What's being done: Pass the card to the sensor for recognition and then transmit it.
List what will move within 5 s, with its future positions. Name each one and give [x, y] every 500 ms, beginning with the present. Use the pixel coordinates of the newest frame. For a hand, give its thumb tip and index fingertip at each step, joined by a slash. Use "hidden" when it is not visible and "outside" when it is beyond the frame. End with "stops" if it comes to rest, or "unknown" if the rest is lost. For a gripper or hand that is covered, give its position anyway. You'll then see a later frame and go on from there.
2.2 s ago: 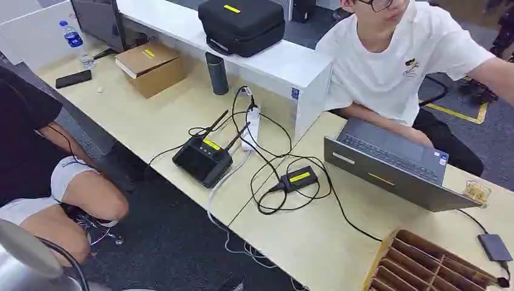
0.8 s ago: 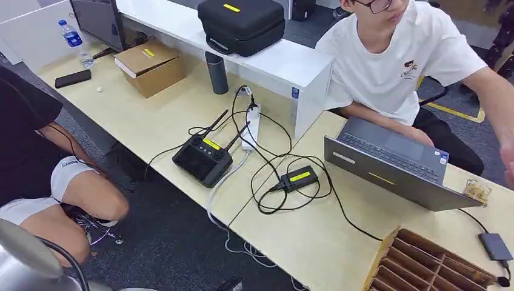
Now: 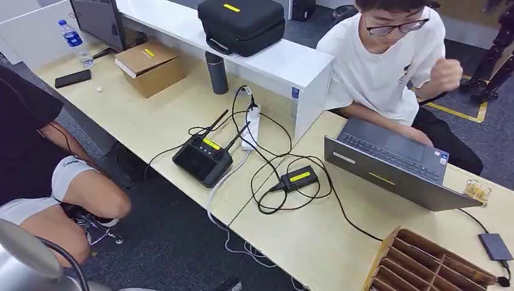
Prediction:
human hand on the right: [448, 64]/[458, 66] [466, 18]/[479, 7] [474, 4]/[487, 0] [462, 2]/[479, 0] [440, 2]/[458, 0] [441, 2]/[458, 0] [442, 2]/[459, 0] outside outside outside outside
operator's hand: outside outside outside outside outside outside outside outside outside [27, 151]/[22, 164] [15, 157]/[13, 169]

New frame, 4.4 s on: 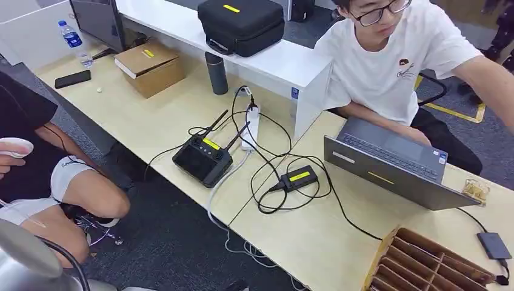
yellow-brown patterned card: hidden hidden [469, 185] [473, 188] [476, 191] stops
human hand on the right: outside outside [454, 171]/[473, 179] [458, 179]/[476, 188] [463, 188]/[479, 197] [464, 193]/[480, 202] [461, 193]/[479, 201] stops
operator's hand: [29, 150]/[24, 163] [17, 156]/[15, 168] [8, 161]/[7, 172] outside outside outside outside outside outside outside outside

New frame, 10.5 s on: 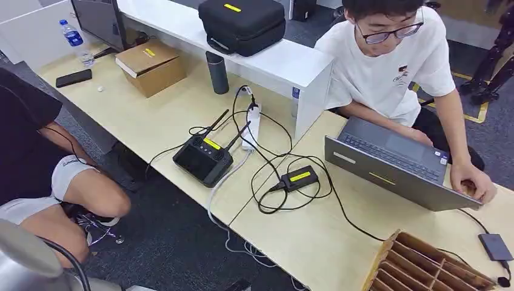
yellow-brown patterned card: hidden hidden hidden [509, 244] hidden hidden hidden [470, 179] [473, 192] stops
human hand on the right: [459, 191]/[475, 199] [458, 191]/[475, 199] [459, 191]/[475, 199] [463, 192]/[476, 199] outside outside outside [461, 172]/[480, 184] [461, 191]/[482, 201] [458, 193]/[478, 202] [457, 192]/[479, 202]

